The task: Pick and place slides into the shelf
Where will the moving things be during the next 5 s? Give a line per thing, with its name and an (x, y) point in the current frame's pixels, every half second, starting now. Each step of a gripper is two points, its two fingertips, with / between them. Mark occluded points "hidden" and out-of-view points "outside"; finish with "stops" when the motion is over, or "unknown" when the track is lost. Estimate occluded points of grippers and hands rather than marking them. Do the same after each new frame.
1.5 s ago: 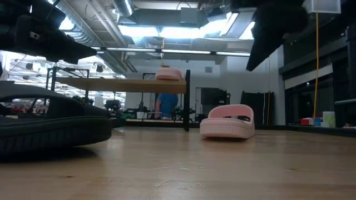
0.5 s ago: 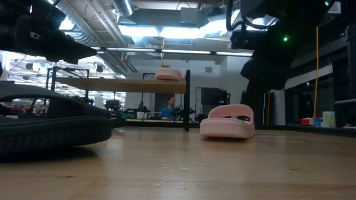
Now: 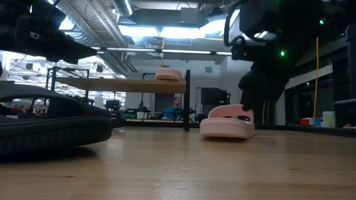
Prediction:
pink slide sandal: (228, 122) (230, 122) (233, 122) (233, 120) (222, 108) (217, 106) stops
robot's left gripper: (95, 53)/(95, 53) (95, 53)/(95, 53) (95, 53)/(95, 53) (95, 53)/(95, 53) (96, 42)/(96, 42) (102, 50)/(102, 50) (110, 41)/(110, 41) (113, 59)/(113, 59) (128, 67)/(128, 67) (157, 69)/(157, 69) (175, 72)/(175, 72)
robot's right gripper: (244, 112)/(249, 106) (243, 115)/(248, 110) (242, 115)/(247, 110) (238, 111)/(239, 111) (218, 104)/(219, 104) (216, 101)/(217, 101) stops

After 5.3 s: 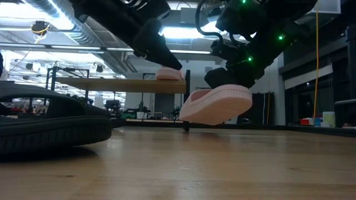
robot's left gripper: (180, 67)/(180, 67) (179, 67)/(180, 67) (187, 74)/(190, 74) (190, 72)/(194, 72) (191, 74)/(195, 74) (198, 83)/(202, 84) (194, 86)/(198, 88) (189, 90)/(194, 92) (190, 93)/(194, 94) (188, 94)/(191, 95) (188, 95)/(188, 95)

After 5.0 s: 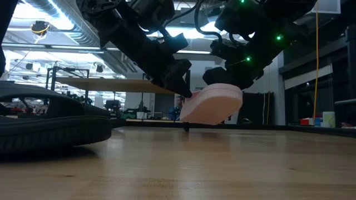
pink slide sandal: (211, 104) (210, 106) (204, 107) (197, 97) (189, 87) (181, 61) (168, 32) (151, 36) (145, 48) (140, 60) (140, 67)
robot's left gripper: (188, 95)/(188, 95) (186, 97)/(186, 97) (184, 99)/(184, 99) (177, 91)/(177, 91) (181, 84)/(181, 84) (178, 44)/(178, 44) (157, 6)/(157, 6) (143, 25)/(143, 25) (137, 39)/(137, 39) (133, 49)/(133, 49) (136, 61)/(136, 61)
robot's right gripper: (215, 98)/(216, 98) (215, 99)/(215, 98) (206, 96)/(209, 94) (202, 91)/(204, 90) (206, 72)/(206, 71) (232, 65)/(232, 65) (231, 67)/(231, 67) (230, 84)/(230, 84) (218, 92)/(218, 92) (224, 99)/(224, 99) (224, 99)/(224, 99)

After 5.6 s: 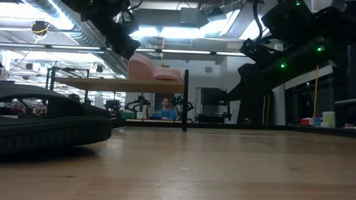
robot's left gripper: (136, 62)/(136, 62) (137, 59)/(137, 59) (136, 57)/(136, 57) (136, 55)/(136, 55) (137, 59)/(137, 59) (136, 62)/(136, 62) (135, 66)/(135, 66) (133, 68)/(133, 68) (133, 69)/(133, 69) (137, 72)/(137, 72) (136, 73)/(137, 73)

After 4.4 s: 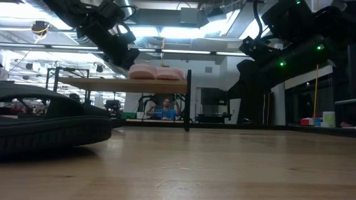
robot's left gripper: (137, 73)/(137, 73) (136, 73)/(137, 73) (135, 73)/(138, 73) (131, 58)/(134, 58) (121, 51)/(123, 50) (111, 48)/(112, 46) (103, 47)/(103, 45) stops

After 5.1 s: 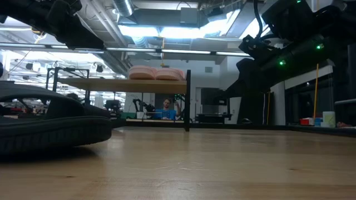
robot's left gripper: (103, 47)/(103, 45) (104, 47)/(103, 44) (104, 47)/(103, 44) (101, 39)/(96, 35) (98, 39)/(91, 34) (92, 46)/(91, 46) (84, 35)/(84, 35) (72, 35)/(72, 35) (65, 62)/(65, 62) (48, 50)/(48, 50) (39, 29)/(39, 29)
robot's right gripper: (221, 96)/(221, 96) (221, 96)/(222, 96) (221, 96)/(222, 96) (221, 96)/(222, 96) (220, 97)/(220, 97) (215, 86)/(215, 86) (215, 85)/(215, 85) (215, 85)/(215, 85) stops

